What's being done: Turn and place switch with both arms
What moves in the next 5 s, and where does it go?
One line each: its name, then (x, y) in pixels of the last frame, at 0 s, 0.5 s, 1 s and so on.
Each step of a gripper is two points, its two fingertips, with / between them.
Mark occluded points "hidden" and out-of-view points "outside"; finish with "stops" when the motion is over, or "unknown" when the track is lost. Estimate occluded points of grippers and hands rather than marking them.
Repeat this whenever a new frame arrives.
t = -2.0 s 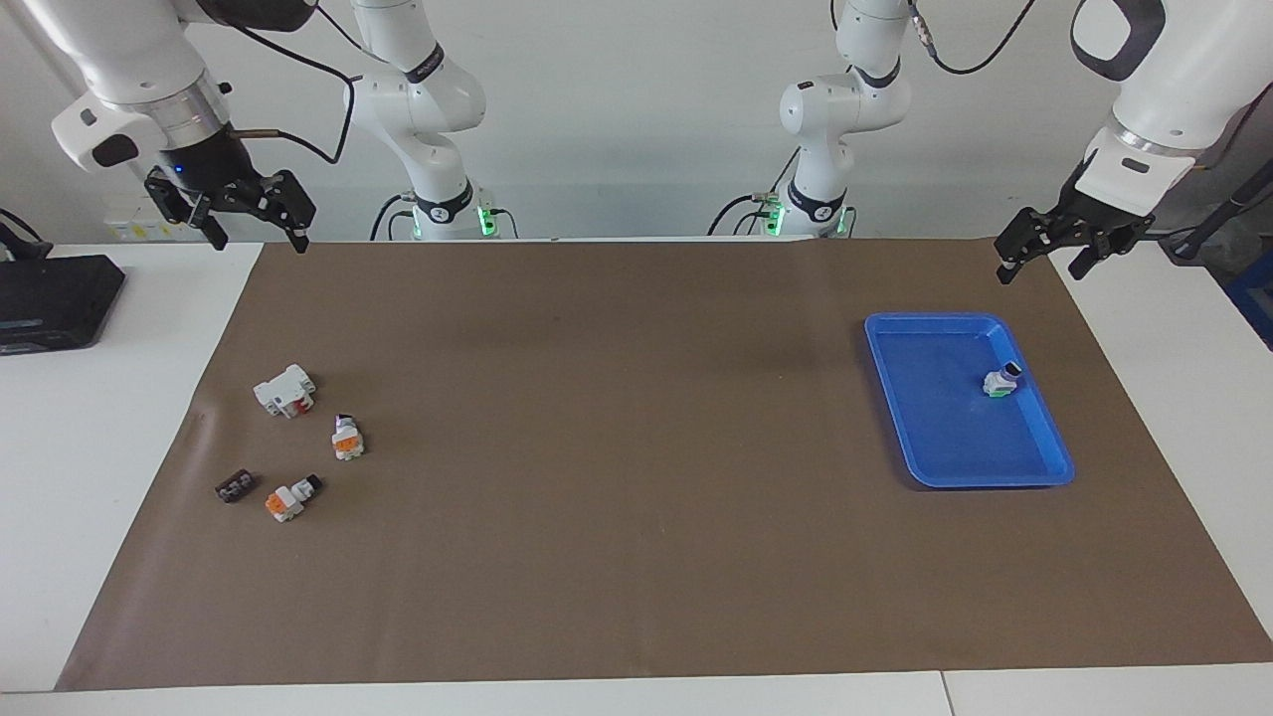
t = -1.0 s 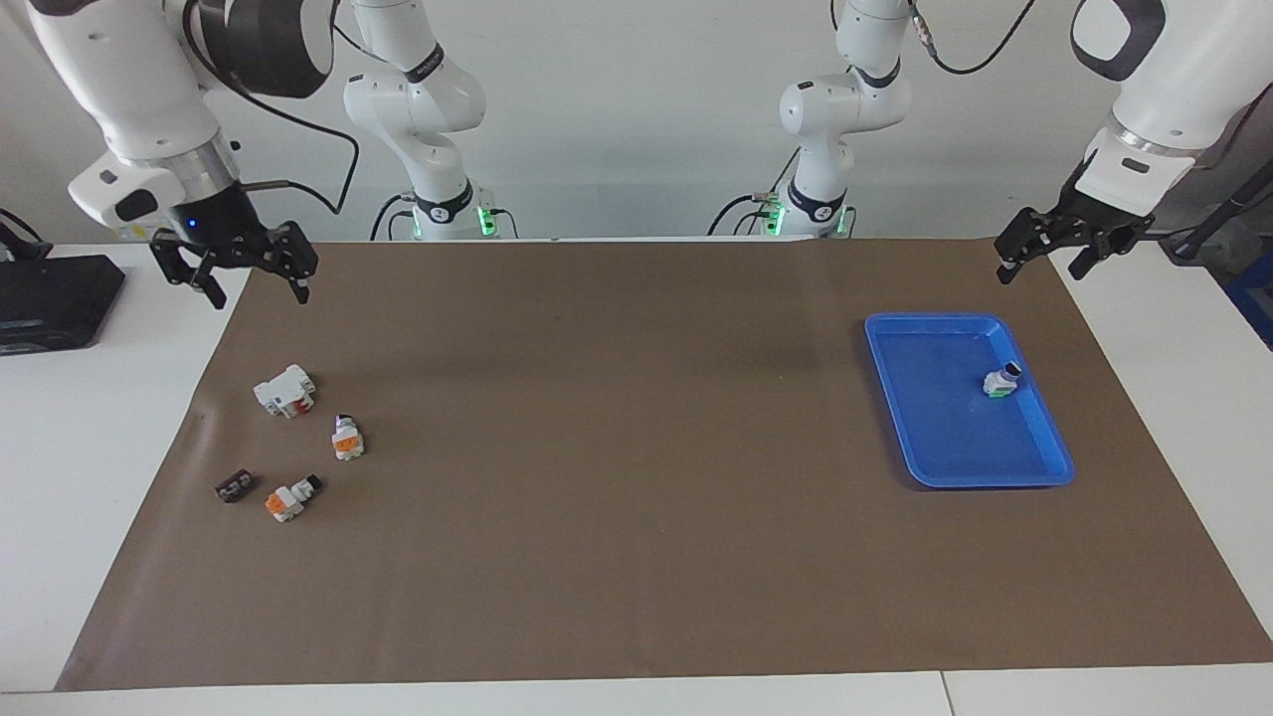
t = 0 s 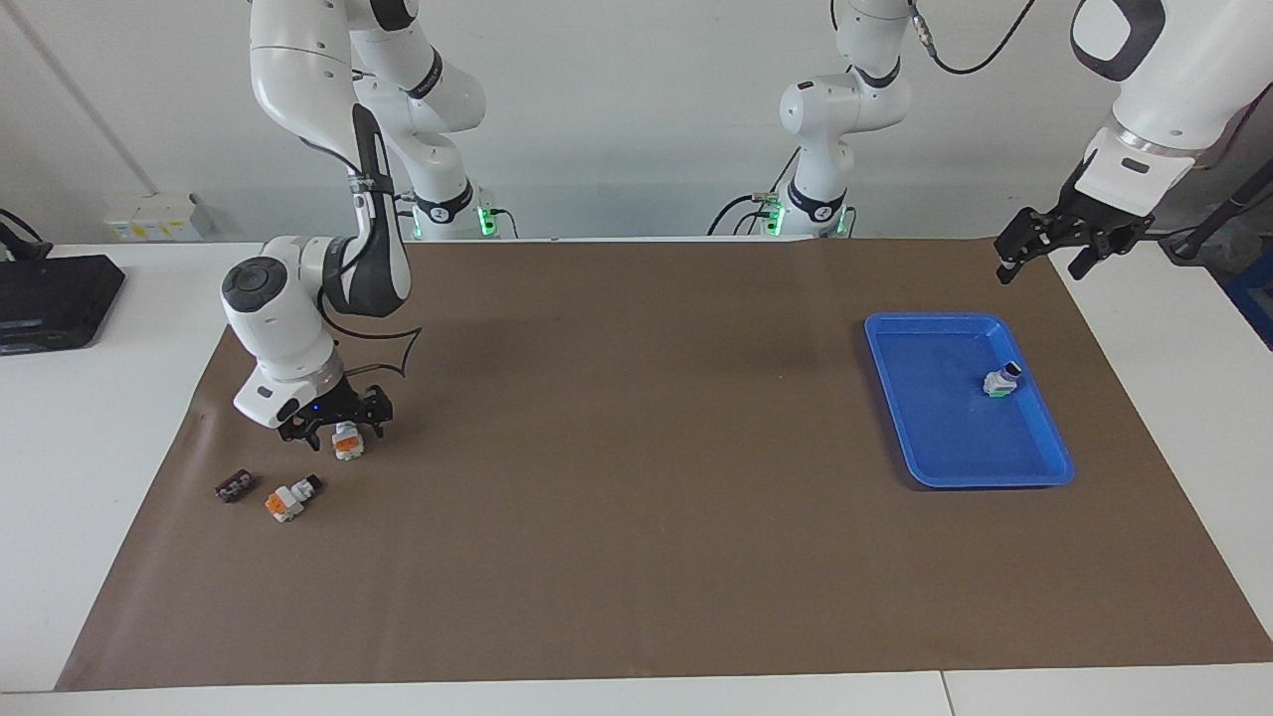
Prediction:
white and orange rotary switch: (348, 438) (348, 438) (348, 438) (453, 424) (606, 393) (743, 348) (795, 316) stops
robot's left gripper: (1006, 279)/(1073, 274) (1006, 279)/(1073, 274) (1006, 279)/(1073, 274) (1006, 279)/(1073, 274) (1006, 279)/(1073, 274) (983, 278)/(1050, 276) (941, 279)/(997, 277) (879, 287)/(906, 284) (853, 281)/(863, 280) (822, 285)/(831, 285) (824, 293)/(830, 293)
robot's right gripper: (320, 447)/(378, 435) (325, 453)/(374, 441) (339, 453)/(364, 449) (443, 429)/(461, 441) (601, 397)/(606, 415) (741, 355)/(740, 374) (792, 322)/(797, 336) stops

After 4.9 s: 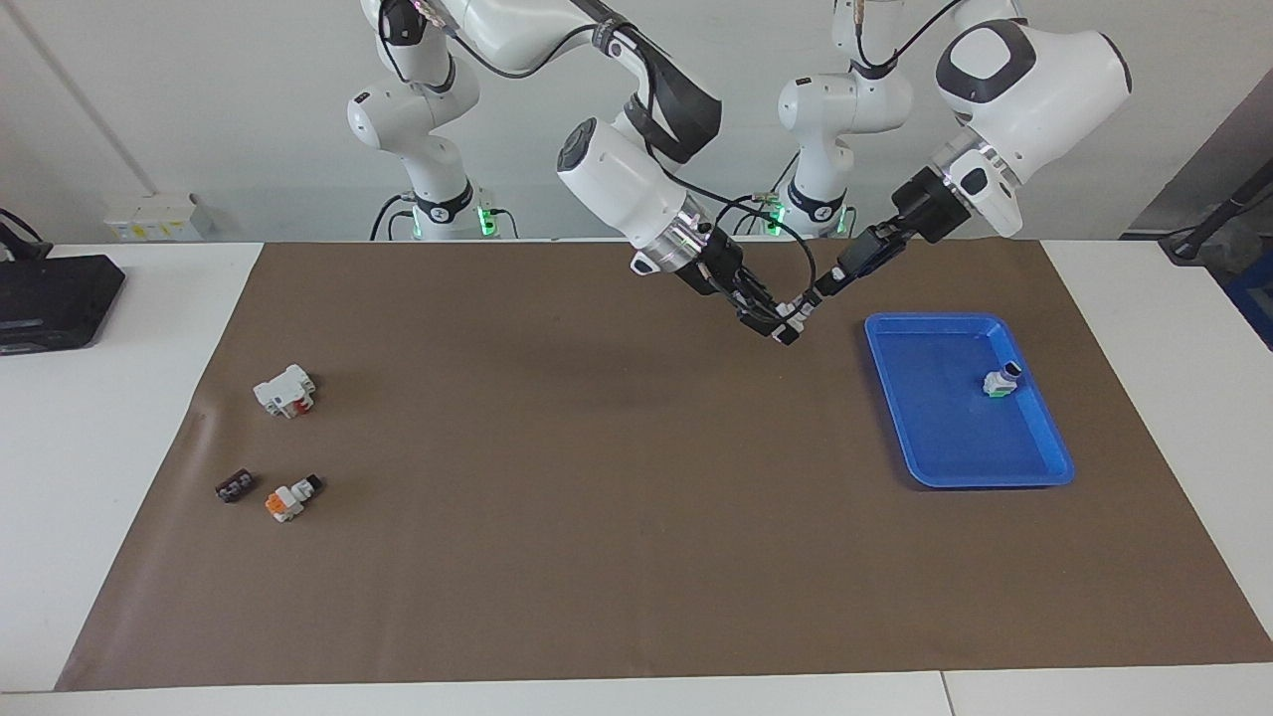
white and orange rotary switch: (794, 316) (794, 316) (794, 316) (794, 316) (794, 316) (794, 317) (794, 320) (797, 323) (801, 324) (803, 324) (827, 341)
robot's left gripper: (821, 291)/(829, 290) (808, 302)/(814, 302) (809, 301)/(813, 300) (811, 300)/(812, 300) (811, 300)/(812, 300) (812, 302)/(812, 300) (814, 306)/(812, 303) (817, 309)/(813, 304) (822, 312)/(818, 307) (826, 312)/(821, 307) (835, 317)/(829, 312)

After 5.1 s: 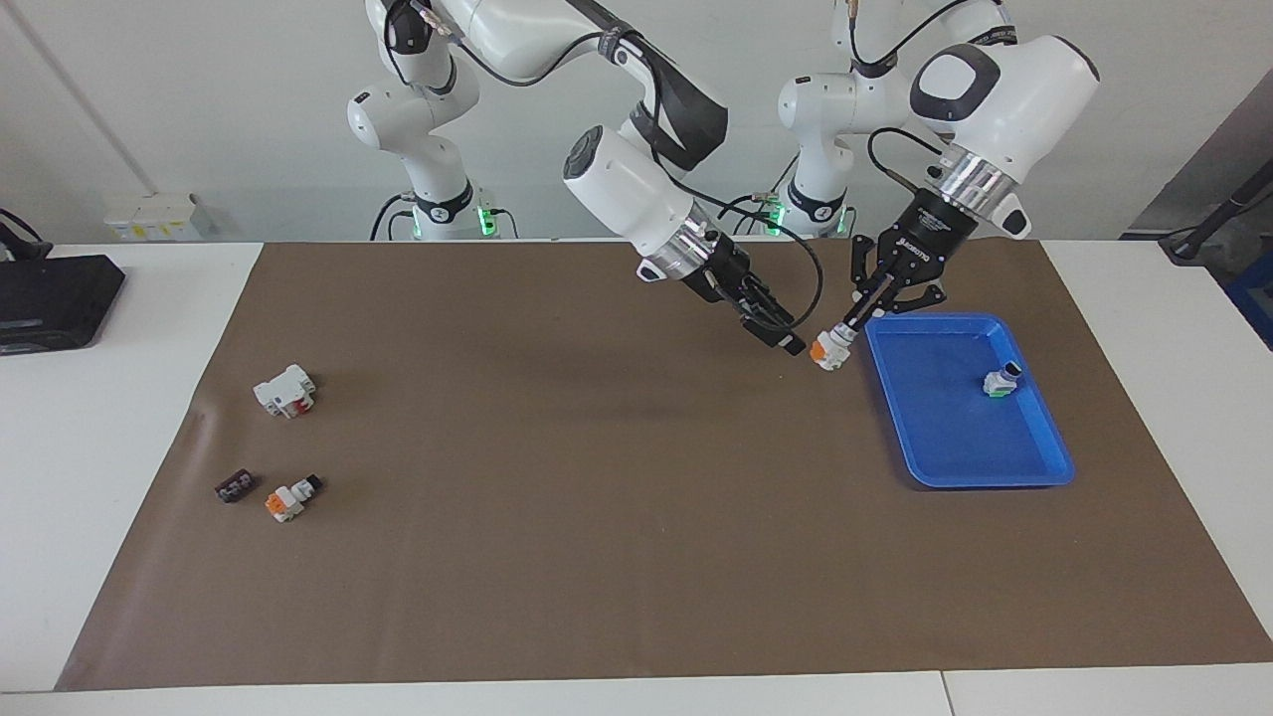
white and orange rotary switch: (833, 346) (858, 355) (897, 363) (955, 371) (971, 385) (963, 381) (935, 363) (923, 358) (927, 361) stops
robot's left gripper: (856, 326)/(850, 322) (876, 335)/(871, 331) (927, 345)/(922, 342) (977, 355)/(975, 351) (988, 373)/(989, 370) (977, 371)/(981, 369) (945, 354)/(950, 354) (935, 350)/(940, 350) (937, 352)/(942, 353) stops
robot's right gripper: (789, 327)/(800, 350) (741, 340)/(764, 368) (569, 375)/(613, 397) (375, 353)/(434, 375) (256, 298)/(323, 313) (244, 289)/(311, 304) (245, 258)/(315, 267) (253, 255)/(322, 263) (250, 260)/(320, 268) (247, 262)/(317, 270) (231, 264)/(300, 273)

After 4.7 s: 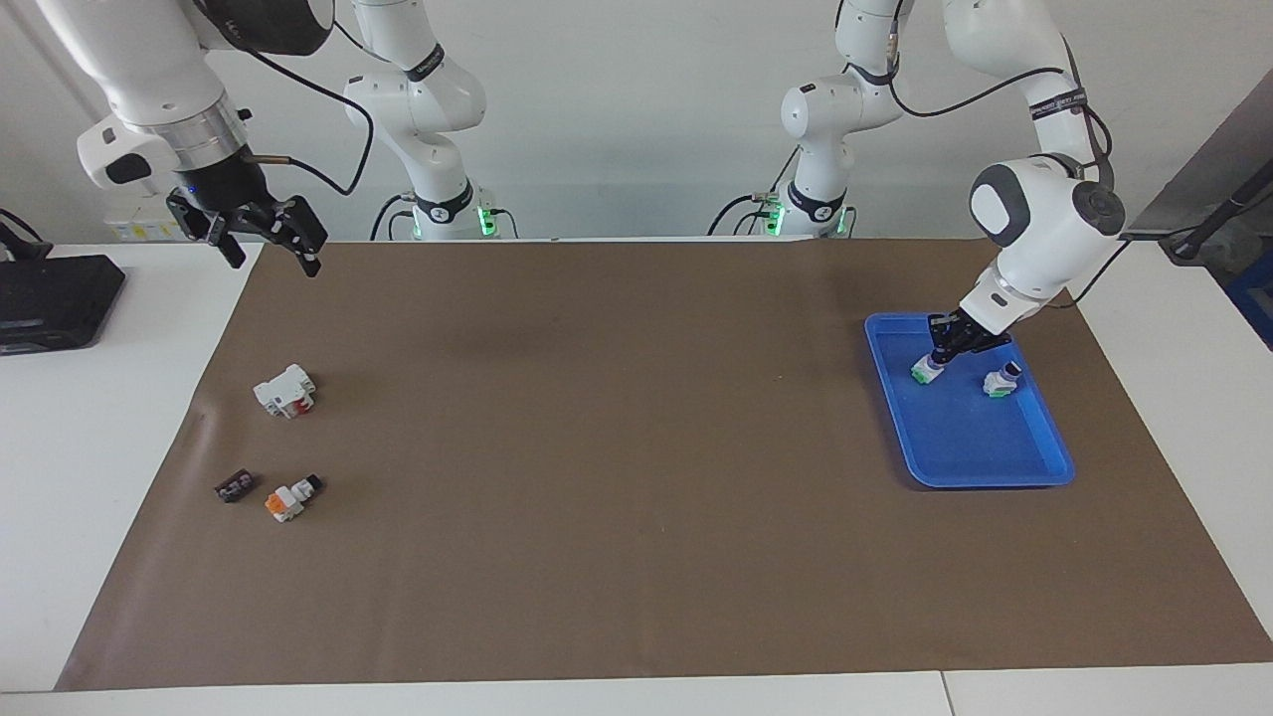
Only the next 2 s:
robot's left gripper: (938, 359)/(943, 360) (936, 360)/(946, 361) (942, 358)/(962, 362) (946, 343)/(969, 346) (975, 291)/(1003, 295)

